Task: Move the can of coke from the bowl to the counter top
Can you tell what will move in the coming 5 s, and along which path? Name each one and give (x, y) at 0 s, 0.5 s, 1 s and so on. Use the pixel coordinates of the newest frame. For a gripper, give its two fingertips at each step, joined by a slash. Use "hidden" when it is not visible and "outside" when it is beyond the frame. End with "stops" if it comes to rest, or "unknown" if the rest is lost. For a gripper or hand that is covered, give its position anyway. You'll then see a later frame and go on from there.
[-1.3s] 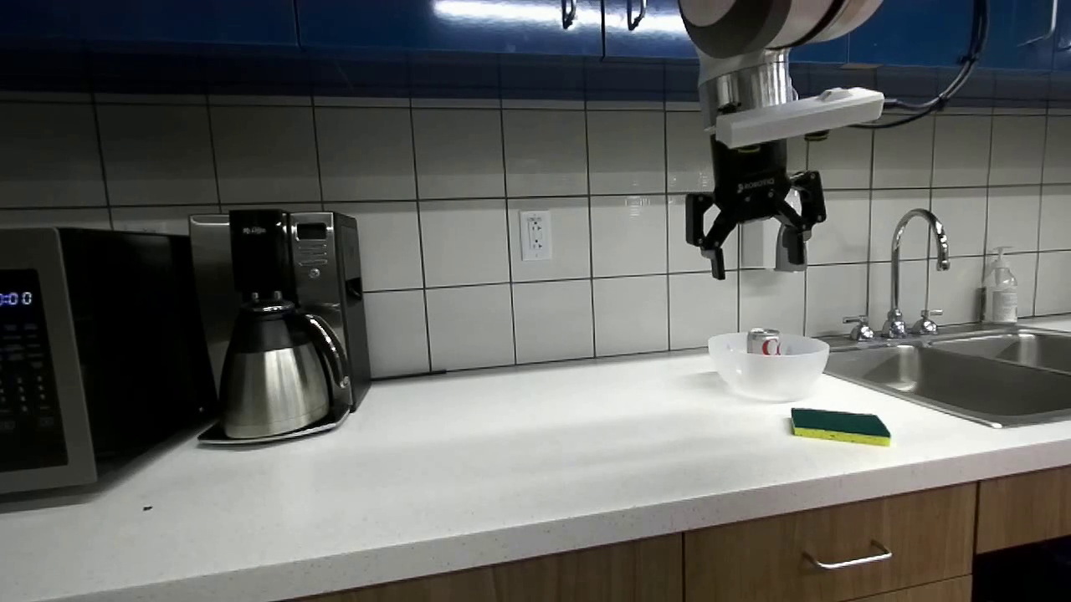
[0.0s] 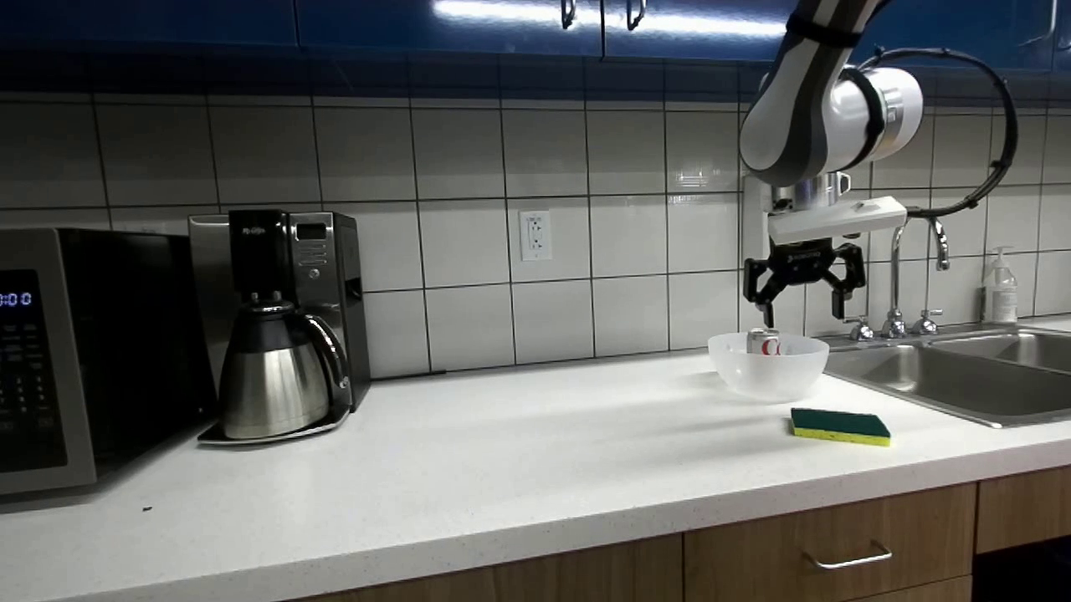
silver coke can: (763, 358) (763, 358) (763, 358) (763, 358) (762, 358) (760, 358) (762, 357) (765, 355) (764, 350) (751, 336) (731, 316)
gripper: (835, 315)/(773, 325) (806, 330)/(749, 339) (801, 330)/(747, 337) (810, 343)/(758, 348) (781, 351)/(733, 355) (781, 349)/(735, 353) (776, 352)/(746, 355) (780, 352)/(750, 355) (780, 348)/(750, 351) (764, 339)/(735, 342) (744, 314)/(716, 317)

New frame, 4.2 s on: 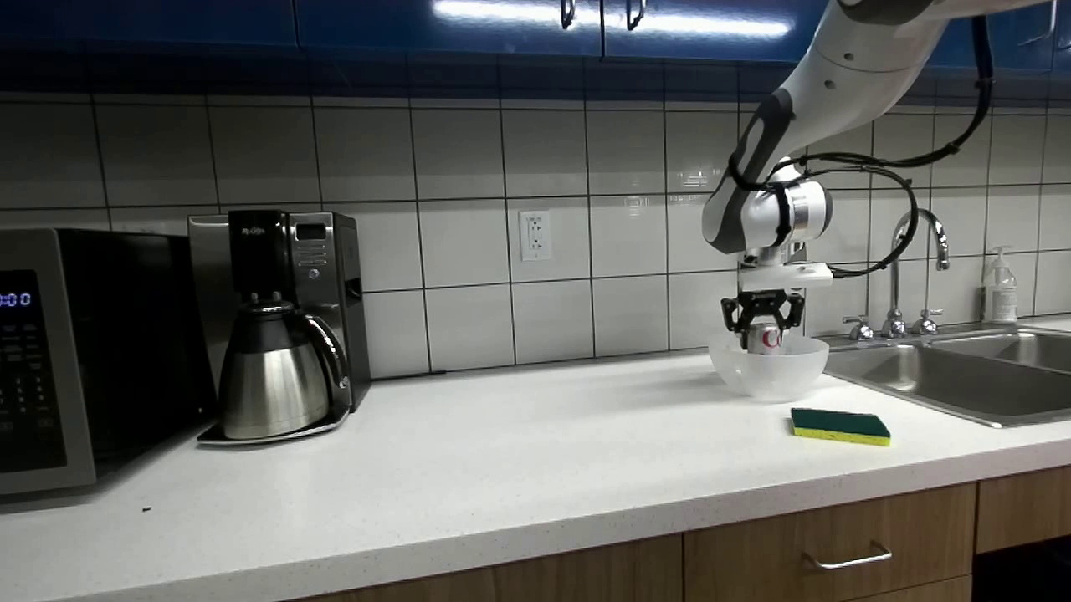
silver coke can: (763, 348) (743, 328) (727, 309) (714, 298) (693, 306) (673, 318) (663, 337) (668, 362) (682, 381) (692, 392) (696, 398)
gripper: (776, 346)/(747, 349) (754, 331)/(725, 334) (741, 302)/(712, 304) (724, 294)/(695, 296) (702, 304)/(674, 305) (680, 314)/(652, 316) (667, 331)/(639, 334) (672, 355)/(644, 361) (685, 370)/(658, 378) (694, 381)/(667, 390) (703, 378)/(665, 391)

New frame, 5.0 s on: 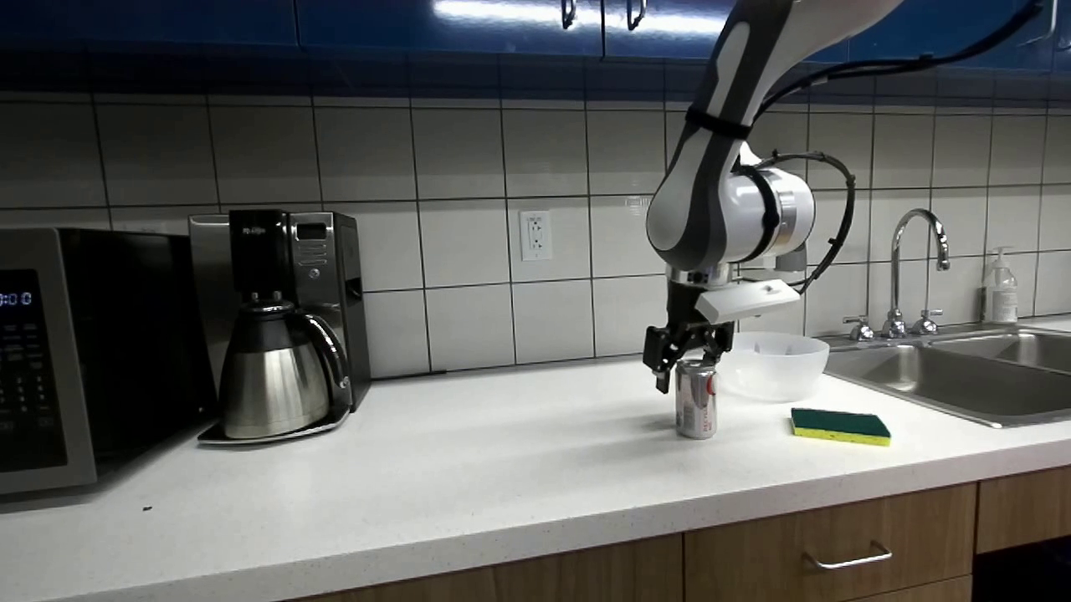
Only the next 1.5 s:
gripper: (703, 378)/(665, 391) (701, 355)/(659, 369) (692, 332)/(647, 339) (701, 317)/(655, 317)

